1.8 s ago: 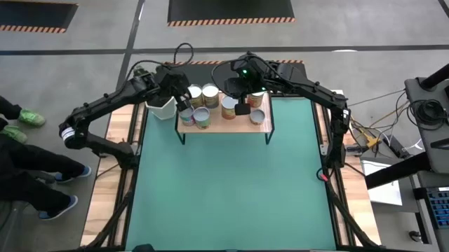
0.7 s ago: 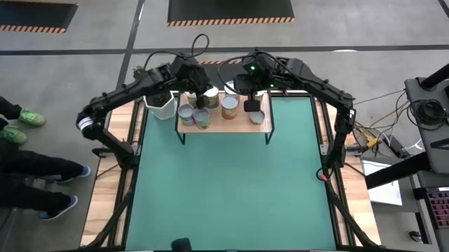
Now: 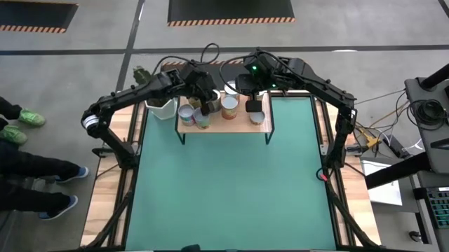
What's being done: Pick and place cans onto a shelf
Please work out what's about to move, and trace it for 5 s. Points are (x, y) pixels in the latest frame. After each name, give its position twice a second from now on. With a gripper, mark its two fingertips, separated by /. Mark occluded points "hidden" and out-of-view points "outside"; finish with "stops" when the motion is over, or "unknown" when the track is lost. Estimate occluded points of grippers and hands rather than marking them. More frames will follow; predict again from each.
tall green-label can: (213, 101) (215, 105) (216, 110) stops
tall olive-label can: (195, 97) (195, 97) (195, 97) (195, 97) (195, 97) (196, 97) (201, 96) (203, 97) (203, 97) (206, 95) (209, 95)
robot's left gripper: (216, 97)/(216, 97) (219, 102)/(219, 102) (220, 106)/(220, 106) (218, 105)/(218, 105) (193, 87)/(193, 87) (194, 88)/(194, 88) (199, 86)/(199, 86) (205, 87)/(205, 87) (191, 90)/(191, 90) (194, 92)/(194, 92) (201, 93)/(201, 93)

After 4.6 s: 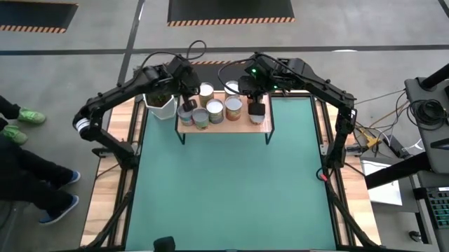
pink and teal can: (186, 115) (186, 115) (186, 115) (186, 115) (186, 115) (187, 115) (190, 108) stops
tall olive-label can: (206, 95) (210, 95) (214, 95) stops
robot's left gripper: (196, 92)/(196, 92) (202, 93)/(202, 93) (206, 93)/(206, 93) (203, 92)/(203, 92) (192, 113)/(192, 113) (180, 130)/(180, 130) (184, 109)/(184, 109) (197, 115)/(197, 115) (207, 118)/(207, 118) (200, 117)/(200, 117) (192, 117)/(192, 117)
robot's right gripper: (242, 94)/(242, 94) (242, 94)/(242, 94) (242, 93)/(242, 93) (242, 93)/(242, 93) (233, 99)/(233, 99) stops

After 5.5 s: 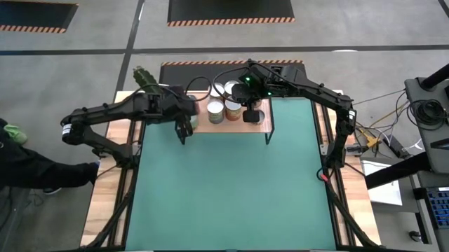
tall green-label can: (215, 112) (215, 112) (215, 112) (216, 112) (216, 112) (215, 113) (215, 115) (215, 117) (215, 120) stops
tall olive-label can: (217, 95) (217, 95) (217, 96) (217, 96) (217, 97) (217, 98) (216, 100) (216, 102) (216, 105) stops
orange-label can: (233, 109) (233, 109) (233, 109) (233, 109) (233, 110) (233, 112) (233, 114) (233, 116) stops
silver-topped can: (232, 92) (232, 92) (232, 92) (232, 93) (232, 95) (232, 97) (233, 99) (233, 102) stops
robot's left gripper: (193, 111)/(193, 111) (193, 96)/(193, 96) (211, 87)/(211, 87) (218, 85)/(218, 85) (217, 90)/(217, 90) (217, 94)/(217, 94) (216, 97)/(216, 97) (216, 99)/(216, 99) (216, 100)/(216, 100) (216, 102)/(216, 102) (216, 98)/(216, 98)
robot's right gripper: (235, 102)/(235, 102) (235, 102)/(235, 102) (226, 100)/(226, 100) (230, 89)/(230, 89) (231, 92)/(231, 92) (231, 96)/(231, 96) (230, 98)/(230, 98) (231, 100)/(231, 100) stops

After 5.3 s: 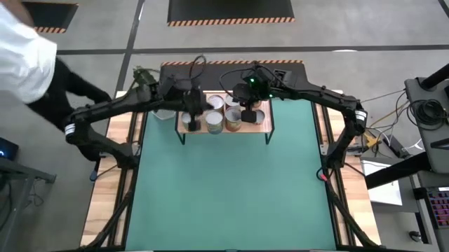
robot's left gripper: (214, 107)/(214, 107) (211, 136)/(211, 136) (214, 131)/(214, 131) (216, 127)/(216, 127) (213, 123)/(213, 123) (206, 128)/(206, 128) (198, 126)/(198, 126) stops
robot's right gripper: (232, 101)/(232, 101) (237, 124)/(237, 124) (238, 133)/(238, 133) (238, 133)/(238, 133) (239, 133)/(239, 133) (243, 128)/(243, 128) (249, 107)/(249, 107) (262, 96)/(262, 96) (266, 87)/(266, 87) (262, 88)/(262, 88) (255, 92)/(255, 92)

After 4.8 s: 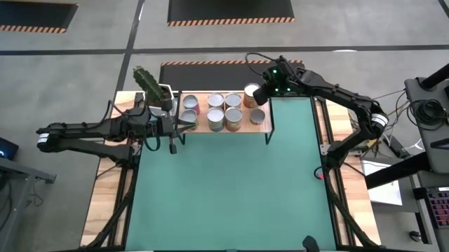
red and yellow can: (251, 96) (250, 96) (248, 97) (248, 97) (248, 97) (248, 97) (248, 97) (245, 96) (243, 94) (241, 94) (239, 94)
robot's right gripper: (258, 90)/(258, 90) (253, 92)/(253, 92) (258, 95)/(258, 95) (257, 97)/(257, 97) (259, 83)/(259, 83) (254, 86)/(254, 86) (261, 99)/(261, 99) (252, 98)/(252, 98) (252, 97)/(252, 97) (251, 91)/(251, 91) (246, 92)/(246, 92)

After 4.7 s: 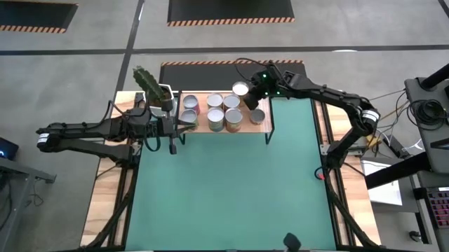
red and yellow can: (240, 94) (239, 94) (239, 94) (238, 94) (236, 93) (233, 93) stops
robot's left gripper: (195, 124)/(195, 125) (195, 124)/(195, 124) (197, 125)/(197, 125) (202, 111)/(202, 111) stops
robot's right gripper: (247, 92)/(247, 92) (247, 90)/(247, 90) (253, 86)/(253, 86) (247, 88)/(247, 88) (244, 86)/(244, 86) (241, 86)/(241, 86) (240, 85)/(240, 85) (240, 85)/(240, 85) (238, 86)/(238, 86) (245, 86)/(245, 86) (248, 126)/(248, 126)

